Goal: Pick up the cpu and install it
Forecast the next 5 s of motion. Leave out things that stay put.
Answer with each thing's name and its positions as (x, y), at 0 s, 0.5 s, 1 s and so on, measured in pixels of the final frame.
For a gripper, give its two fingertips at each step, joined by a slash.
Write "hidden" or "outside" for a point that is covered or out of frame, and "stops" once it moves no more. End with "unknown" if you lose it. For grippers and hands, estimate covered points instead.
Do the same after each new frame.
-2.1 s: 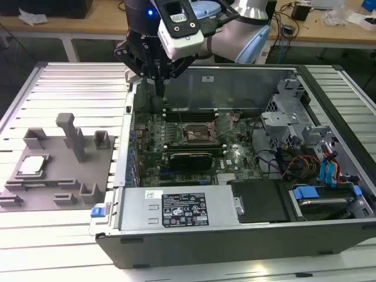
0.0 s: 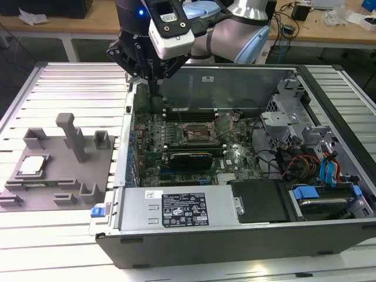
gripper: (155, 96)/(155, 96) (151, 96)/(150, 96) (147, 96)/(147, 96) (141, 96)/(141, 96) (136, 96)/(136, 96) (128, 97)/(127, 97) (120, 98)/(120, 97) (113, 98)/(112, 98) (104, 98)/(103, 98) (97, 98)/(96, 98) (89, 99)/(89, 99)

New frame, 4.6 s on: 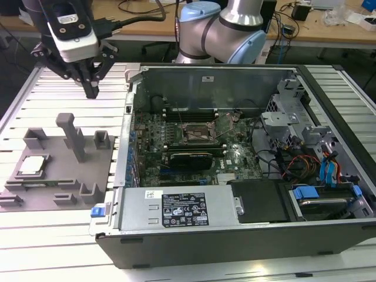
gripper: (95, 98)/(95, 98) (88, 99)/(88, 99) (81, 99)/(81, 99) (73, 101)/(72, 101) (68, 104)/(68, 104) (62, 106)/(62, 106) (54, 108)/(54, 108) (47, 111)/(46, 111) (39, 113)/(38, 113) (29, 115)/(28, 115) (24, 117)/(23, 117)

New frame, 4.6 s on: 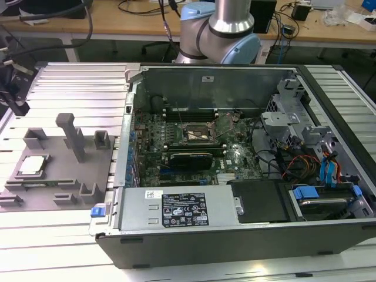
gripper: (27, 116)/(27, 116) (23, 117)/(22, 117) (23, 121)/(22, 121) (24, 124)/(24, 124) (24, 124)/(24, 124) (24, 124)/(24, 124) (25, 126)/(25, 126) (26, 129)/(26, 129) (27, 133)/(27, 133) (28, 138)/(28, 138) (28, 143)/(28, 143)

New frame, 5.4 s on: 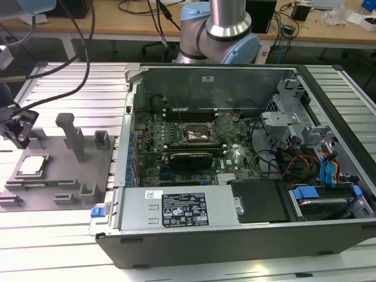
gripper: (28, 147)/(28, 147) (29, 151)/(29, 151) (30, 155)/(29, 155) (30, 159)/(30, 159) (31, 162)/(31, 162) (34, 164)/(33, 164) (34, 164)/(33, 164) (34, 165)/(34, 165) stops

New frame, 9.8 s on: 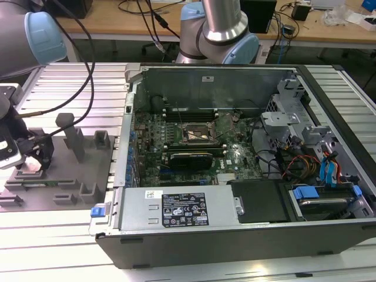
silver square CPU: (32, 164) (32, 164) (32, 164) (32, 164) (32, 164) (32, 164) (32, 164) (30, 162) (28, 159) (25, 156) (23, 153)
gripper: (49, 166)/(26, 167) (48, 167)/(25, 167) (48, 166)/(25, 167) (48, 166)/(25, 167) (48, 166)/(24, 167) (46, 167)/(27, 167) (46, 167)/(27, 167) (45, 165)/(25, 165) (43, 162)/(23, 162) (41, 158)/(20, 159) (39, 154)/(17, 155)

